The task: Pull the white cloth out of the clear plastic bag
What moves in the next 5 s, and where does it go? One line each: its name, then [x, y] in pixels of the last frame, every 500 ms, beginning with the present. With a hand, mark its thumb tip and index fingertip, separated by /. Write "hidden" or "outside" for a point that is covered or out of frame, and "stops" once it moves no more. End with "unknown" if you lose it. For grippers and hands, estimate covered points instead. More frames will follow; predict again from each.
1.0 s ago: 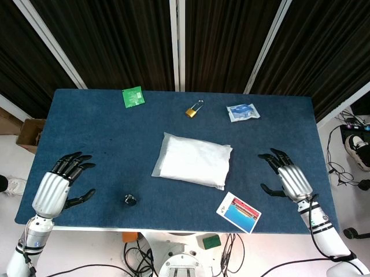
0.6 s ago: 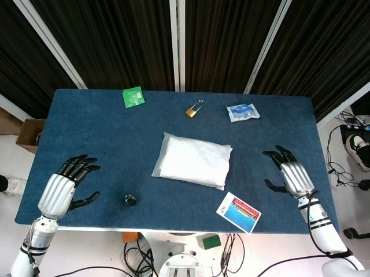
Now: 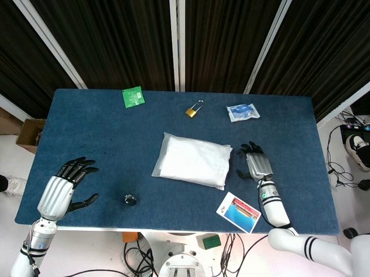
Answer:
white folded cloth: [194, 161] [190, 161] [186, 160] [190, 155] [190, 152] [184, 153] [181, 154] [181, 154] [182, 154] [184, 154] [195, 154]
clear plastic bag: [193, 161] [189, 161] [185, 160] [188, 156] [188, 152] [181, 153] [178, 154] [179, 154] [179, 154] [177, 154] [164, 154]
left robot hand: [98, 194]/[98, 169] [94, 194]/[94, 169] [92, 194]/[92, 168] [108, 193]/[114, 169] [135, 186]/[141, 166] [144, 178]/[149, 162] [144, 172]/[148, 163] [146, 172]/[149, 165] [148, 172]/[151, 165] [145, 172]/[148, 165] [129, 170]/[131, 163]
right robot hand: [237, 171]/[237, 152] [225, 159]/[224, 146] [219, 151]/[218, 142] [222, 144]/[220, 135] [219, 140]/[218, 131] [213, 143]/[212, 134] [210, 144]/[209, 136] [210, 144]/[210, 136] [211, 144]/[210, 136] [213, 144]/[212, 136] [225, 144]/[223, 135]

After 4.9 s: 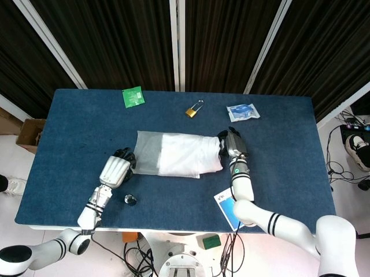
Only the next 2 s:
white folded cloth: [190, 155] [215, 153] [230, 153] stops
clear plastic bag: [168, 154] [148, 151] [141, 149] stops
left robot hand: [133, 171]/[135, 164] [112, 168]/[115, 161] [105, 170]/[107, 158] [86, 178]/[87, 149] [45, 185]/[40, 156]
right robot hand: [220, 144]/[219, 136] [246, 141]/[242, 132] [266, 148]/[264, 133] [280, 167]/[285, 131] [312, 171]/[321, 138]

